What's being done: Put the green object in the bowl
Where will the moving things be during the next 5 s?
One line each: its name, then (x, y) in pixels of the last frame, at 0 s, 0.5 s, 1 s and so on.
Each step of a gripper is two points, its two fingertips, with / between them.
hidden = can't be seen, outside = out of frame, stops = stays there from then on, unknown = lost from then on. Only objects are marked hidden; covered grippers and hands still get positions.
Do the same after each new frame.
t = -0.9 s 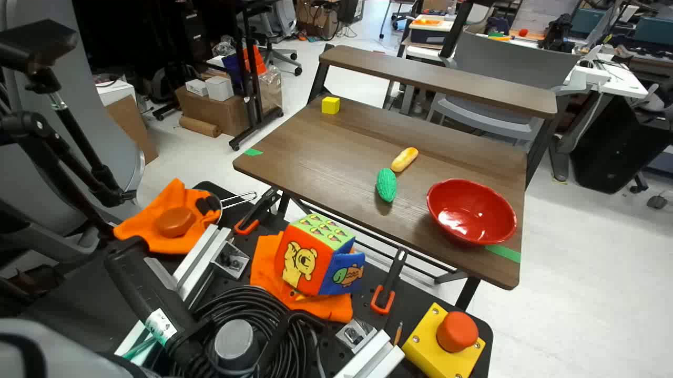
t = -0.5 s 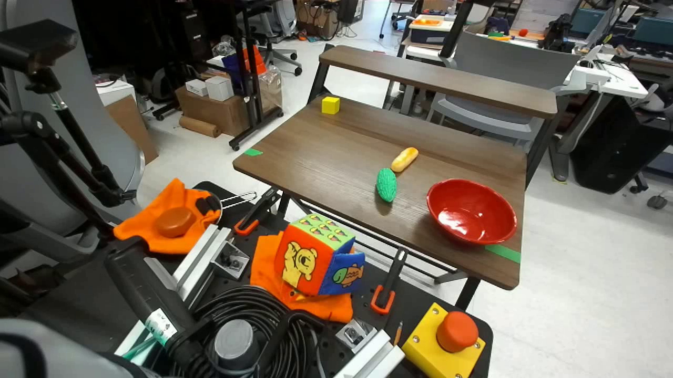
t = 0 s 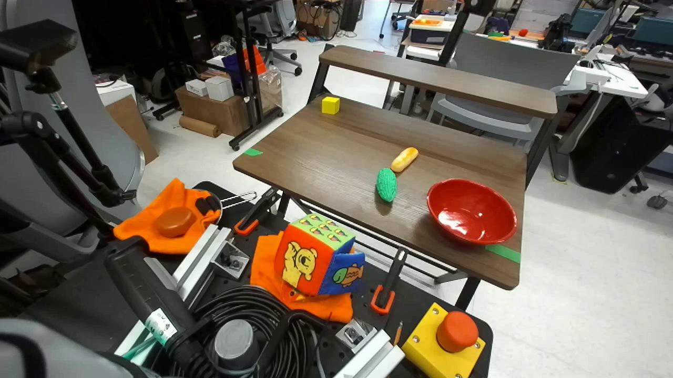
green bumpy toy vegetable: (386, 185) (386, 185) (386, 185) (386, 185) (386, 185) (386, 184) (406, 176) (460, 173) (488, 176) (478, 192) (467, 201)
gripper: (442, 63)/(354, 35) (420, 125)/(360, 107) (414, 159)/(366, 148) (418, 175)/(376, 165) (410, 182)/(371, 174) (395, 191)/(375, 187) (407, 183)/(386, 179) (475, 180)/(448, 174) (504, 184)/(475, 176) (489, 202)/(464, 194) (476, 217)/(452, 209)

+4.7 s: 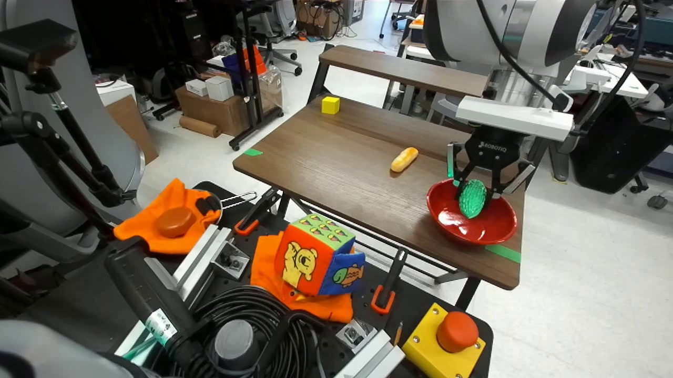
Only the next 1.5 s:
green bumpy toy vegetable: (472, 198) (465, 203) (457, 207) (450, 211)
gripper: (483, 208)/(459, 200) (479, 219)/(448, 208) (492, 217)/(444, 200) (476, 177)/(423, 155)

